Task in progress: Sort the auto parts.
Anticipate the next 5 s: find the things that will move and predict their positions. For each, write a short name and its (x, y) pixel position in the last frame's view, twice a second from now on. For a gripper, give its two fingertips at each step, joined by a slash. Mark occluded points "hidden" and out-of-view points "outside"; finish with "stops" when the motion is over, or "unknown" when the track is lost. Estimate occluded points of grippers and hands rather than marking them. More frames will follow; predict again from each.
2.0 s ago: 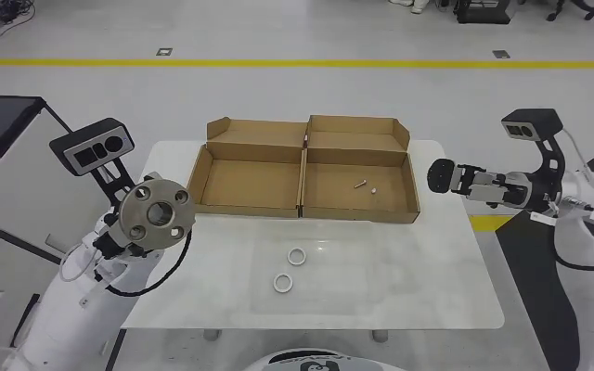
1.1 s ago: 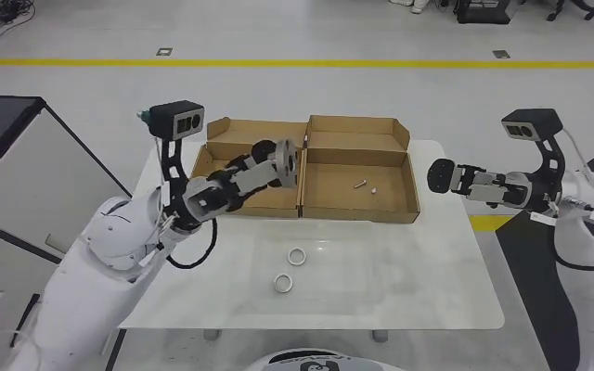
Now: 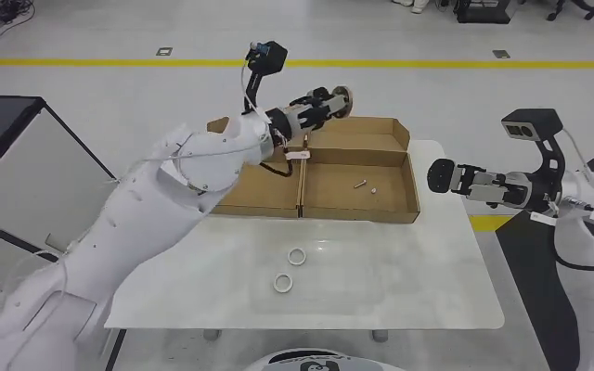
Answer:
metal flange hub: (341, 101) (312, 120) (292, 135) hidden hidden hidden hidden hidden hidden hidden hidden
robot's left gripper: (334, 103)/(341, 102) (306, 119)/(314, 120) (284, 132)/(291, 134) (268, 154)/(275, 156) (265, 178)/(271, 180) (269, 185)/(275, 188) (256, 176)/(289, 190) (252, 153)/(297, 178) (269, 159)/(301, 206) (282, 194)/(301, 247) (282, 216)/(299, 271)

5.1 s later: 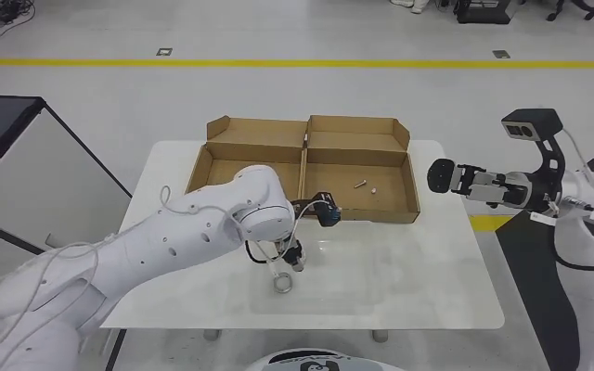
white plastic ring: (297, 256) (297, 256) (297, 256) (297, 256) (297, 257) (294, 262) (293, 266) (293, 266) (295, 261) (298, 253) (314, 235)
robot's left gripper: (283, 219)/(299, 274) (289, 233)/(300, 270) (290, 234)/(299, 262) (286, 240)/(293, 262) (288, 242)/(295, 264) (289, 250)/(294, 271) (291, 248)/(295, 268) (291, 254)/(293, 266) (291, 256)/(291, 256) (294, 252)/(294, 253) (309, 230)/(310, 231)

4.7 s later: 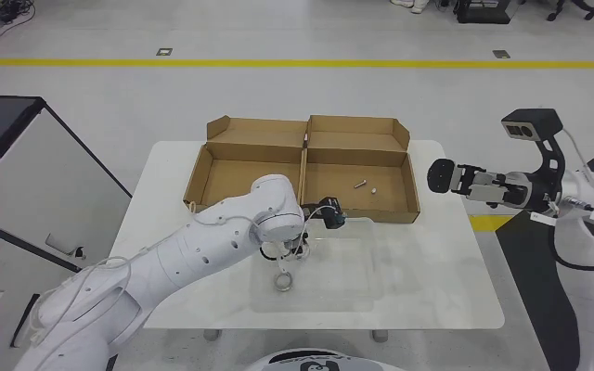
white plastic ring: (299, 249) (324, 225) (329, 202) (328, 180) (316, 172) (304, 165) (286, 160) (235, 173) (201, 163) (203, 173) (205, 182)
robot's left gripper: (298, 244)/(298, 244) (320, 219)/(321, 219) (343, 195)/(343, 195) (325, 177)/(325, 177) (323, 159)/(324, 159) (324, 151)/(324, 151) (299, 154)/(298, 154) (255, 163)/(254, 163) (225, 152)/(224, 153) (225, 152)/(223, 153) (180, 154)/(178, 155)

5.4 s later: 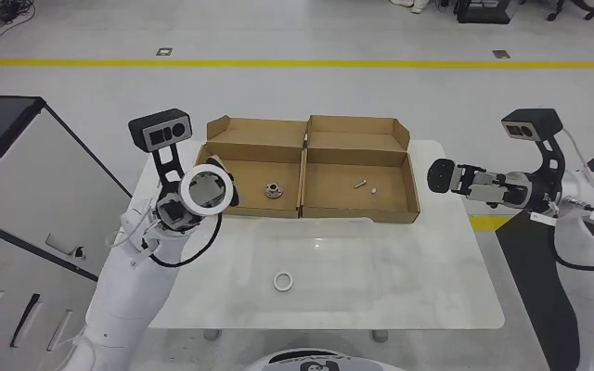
white plastic ring: (206, 190) (188, 188) (174, 184) (192, 192) (182, 191) (193, 174) (252, 140) (307, 110) (302, 104) (278, 126) (255, 147)
robot's left gripper: (229, 180)/(228, 180) (213, 178)/(211, 179) (203, 174)/(201, 175) (210, 177)/(209, 178) (209, 181)/(207, 181) (210, 175)/(208, 176) (313, 130)/(313, 130) (307, 108)/(308, 108) (297, 105)/(297, 105) (273, 124)/(273, 125) (249, 144)/(250, 145)

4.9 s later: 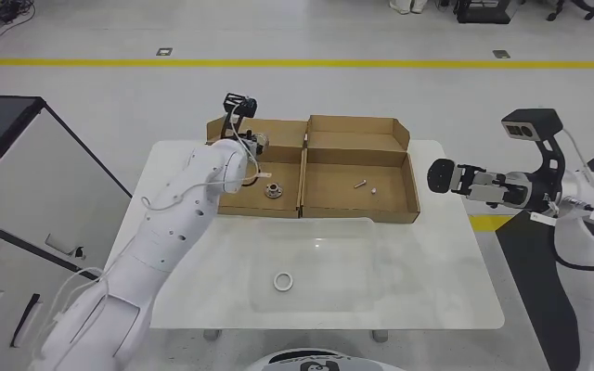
white plastic ring: (259, 143) (241, 162) (240, 178) (243, 186) hidden hidden hidden hidden hidden hidden (241, 189)
robot's left gripper: (252, 141)/(253, 141) (236, 161)/(237, 161) (235, 176)/(236, 177) (238, 184)/(239, 184) (226, 179)/(247, 188) (225, 152)/(268, 180) (255, 157)/(284, 206) (280, 186)/(297, 242) (282, 208)/(289, 269) (282, 215)/(286, 276) (287, 233)/(287, 296)

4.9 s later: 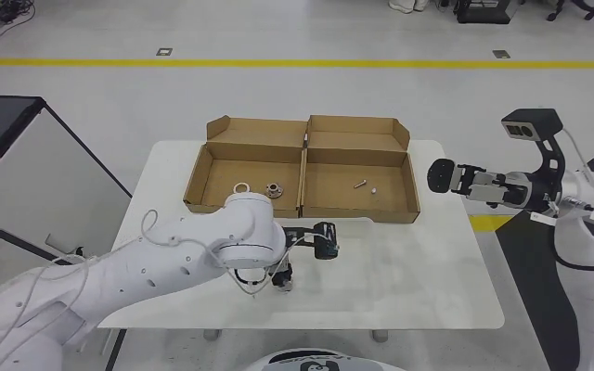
robot's left gripper: (286, 232)/(287, 295) (293, 234)/(292, 294) (294, 255)/(293, 285) (293, 256)/(293, 288) (285, 257)/(286, 287) (284, 261)/(285, 290) (291, 263)/(292, 290) (289, 266)/(290, 289) (290, 268)/(291, 288) (290, 276)/(291, 282) (293, 266)/(293, 267)

